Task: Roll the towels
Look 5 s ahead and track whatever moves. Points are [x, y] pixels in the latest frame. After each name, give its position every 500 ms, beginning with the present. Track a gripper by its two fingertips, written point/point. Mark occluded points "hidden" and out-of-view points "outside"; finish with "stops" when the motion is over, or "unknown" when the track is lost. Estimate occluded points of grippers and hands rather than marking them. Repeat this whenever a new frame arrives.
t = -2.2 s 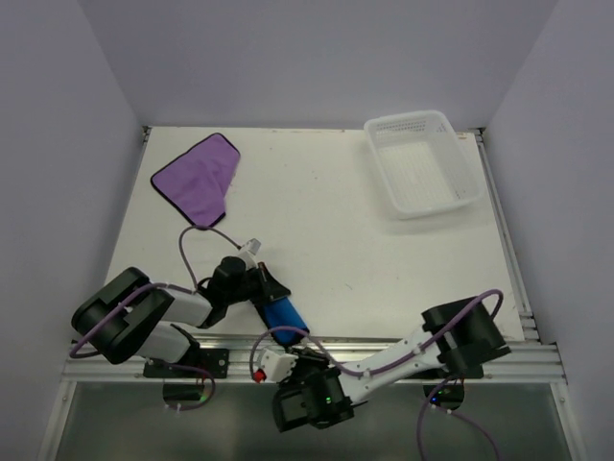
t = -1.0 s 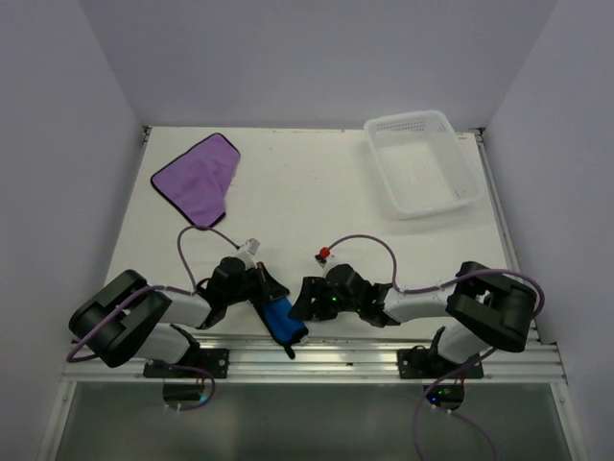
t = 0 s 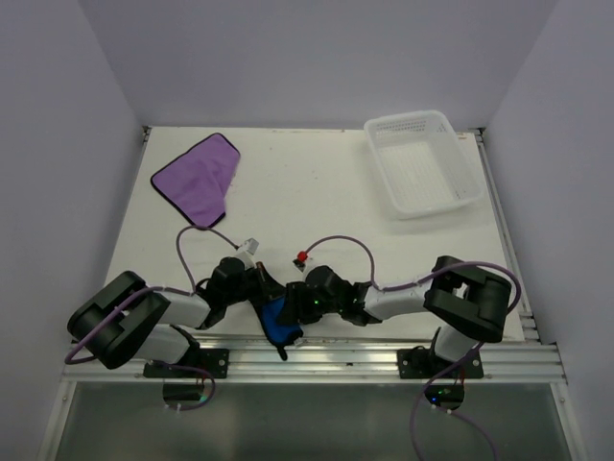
blue rolled towel: [278, 321] [278, 321] [285, 322] [290, 318] [293, 316] [295, 317] [299, 319] [302, 320] [304, 321] hidden hidden
robot's left gripper: [287, 290]/[287, 290] [286, 290]/[286, 290] [281, 274]/[288, 273] [285, 275]/[292, 274] [290, 276]/[297, 275] [293, 292]/[299, 290] [295, 299]/[300, 297] [301, 300]/[306, 298] stops
robot's right gripper: [276, 322]/[287, 320] [285, 321]/[289, 319] [297, 323]/[300, 320] [293, 324]/[295, 321] [299, 319]/[301, 317] [302, 316]/[303, 313] [306, 316]/[307, 313] [309, 317]/[310, 312] [309, 319]/[312, 310] [304, 326]/[313, 314] [300, 330]/[311, 318]

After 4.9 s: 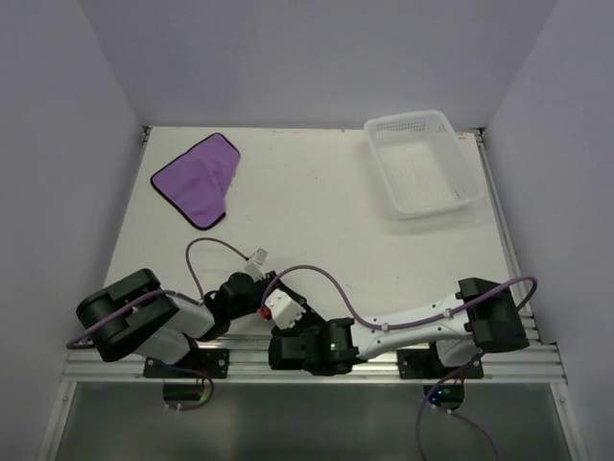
robot's right gripper: [297, 331]/[309, 318] [312, 310]/[312, 310] [309, 324]/[309, 324] [307, 325]/[307, 325] [305, 326]/[309, 324] [309, 315]/[320, 309] [302, 319]/[315, 314] [295, 322]/[311, 316] [297, 318]/[313, 312] [299, 319]/[315, 313] [289, 322]/[305, 316]

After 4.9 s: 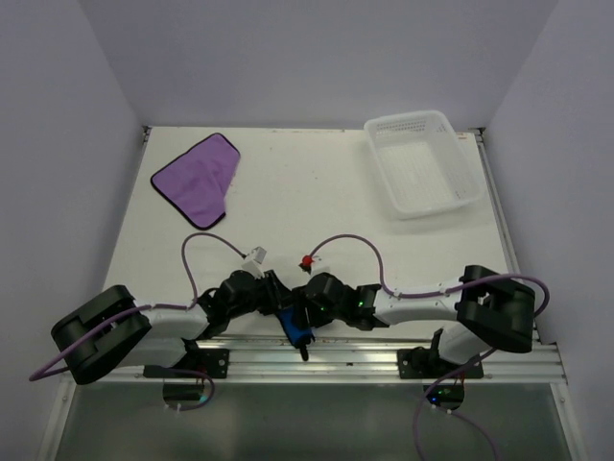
blue rolled towel: [294, 323] [287, 325] [285, 325] [286, 323] [301, 310] [326, 290] [339, 262] [353, 201] [375, 154] [394, 170] [404, 178]
robot's left gripper: [294, 299]/[300, 298] [293, 299]/[299, 297] [292, 298]/[299, 297] [271, 275]/[285, 272] [257, 257]/[273, 254] [248, 251]/[266, 249] [236, 230]/[258, 230] [216, 219]/[243, 219] [213, 223]/[242, 224] stops
robot's right gripper: [291, 321]/[308, 315] [284, 325]/[295, 320] [284, 324]/[290, 322] [285, 324]/[289, 322] [300, 318]/[304, 316] [328, 289]/[332, 287] [341, 266]/[345, 265] [347, 202]/[351, 201] [385, 142]/[389, 142] [399, 159]/[403, 159] [406, 182]/[409, 181]

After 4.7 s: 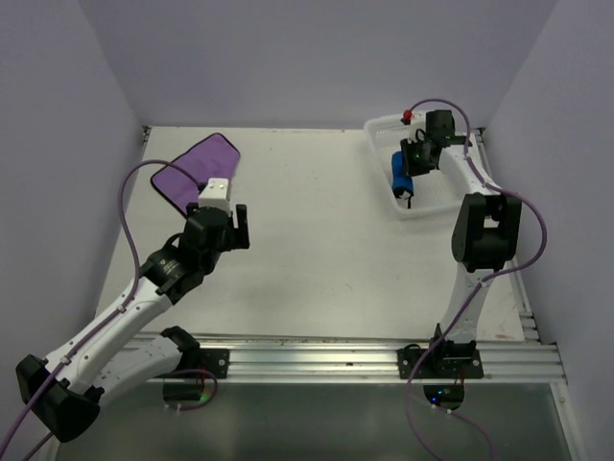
robot's left gripper: [216, 224]/[245, 225] [218, 223]/[246, 224] [217, 222]/[245, 223] [217, 222]/[245, 223] [218, 222]/[246, 223] [218, 222]/[246, 223] [218, 222]/[247, 223] [217, 222]/[246, 223] [209, 221]/[240, 221] [199, 214]/[231, 211] [201, 211]/[232, 208]
robot's right gripper: [403, 174]/[406, 174] [406, 180]/[409, 179] [403, 184]/[407, 182] [398, 187]/[401, 186] [398, 188]/[404, 185] [396, 188]/[406, 184] [400, 179]/[412, 175] [401, 161]/[414, 157] [350, 168]/[362, 162] [340, 204]/[351, 198] [334, 209]/[345, 204]

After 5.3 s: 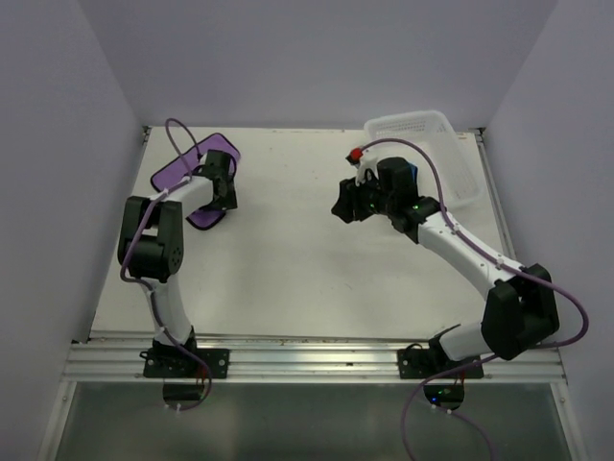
purple and black towel: [199, 180] [197, 179] [200, 185] [238, 225] [266, 259] [282, 279] stops
robot's left gripper: [195, 212]/[224, 208] [199, 209]/[217, 206] [214, 210]/[214, 210] [238, 201]/[238, 201] [264, 239]/[265, 239] [273, 244]/[273, 244] [264, 242]/[281, 238] [258, 223]/[276, 224] [279, 246]/[298, 254] [280, 252]/[294, 260] [285, 255]/[285, 255]
robot's right gripper: [333, 210]/[344, 205] [332, 212]/[342, 207] [331, 212]/[342, 207] [330, 222]/[341, 216] [337, 227]/[347, 221] [334, 233]/[344, 228] [317, 282]/[326, 274] [314, 274]/[322, 269] [332, 269]/[341, 266] [335, 269]/[343, 266] [337, 270]/[346, 267]

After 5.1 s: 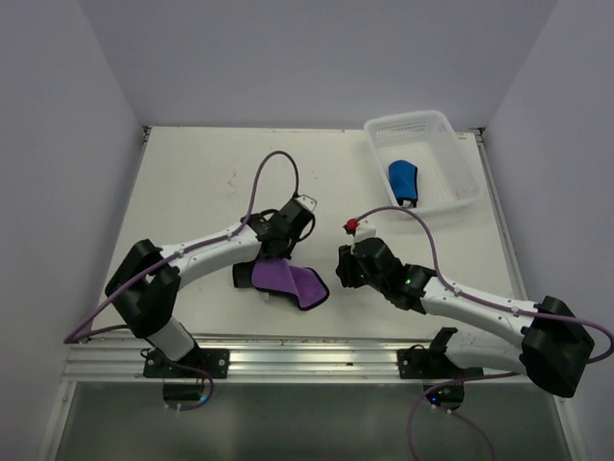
purple and black towel: [281, 280] [284, 272] [283, 263] [281, 263] [277, 256] [277, 258] [278, 261] [290, 267] [303, 273] [315, 277] [318, 274]
robot's left gripper: [280, 247]/[280, 247] [272, 213]/[272, 213] [264, 210]/[264, 210] [266, 221]/[266, 221] [263, 219]/[263, 219] [261, 219]/[261, 219] [269, 228]/[269, 228] [262, 225]/[262, 225] [252, 218]/[252, 218] [279, 244]/[279, 244] [285, 234]/[285, 234]
robot's right gripper: [336, 270]/[345, 267] [306, 282]/[319, 272] [294, 280]/[308, 270] [273, 290]/[285, 280] [281, 278]/[294, 271] [287, 274]/[299, 268] [291, 284]/[307, 276] [293, 281]/[293, 281] [302, 270]/[302, 270] [344, 266]/[354, 269] [358, 220]/[372, 223]

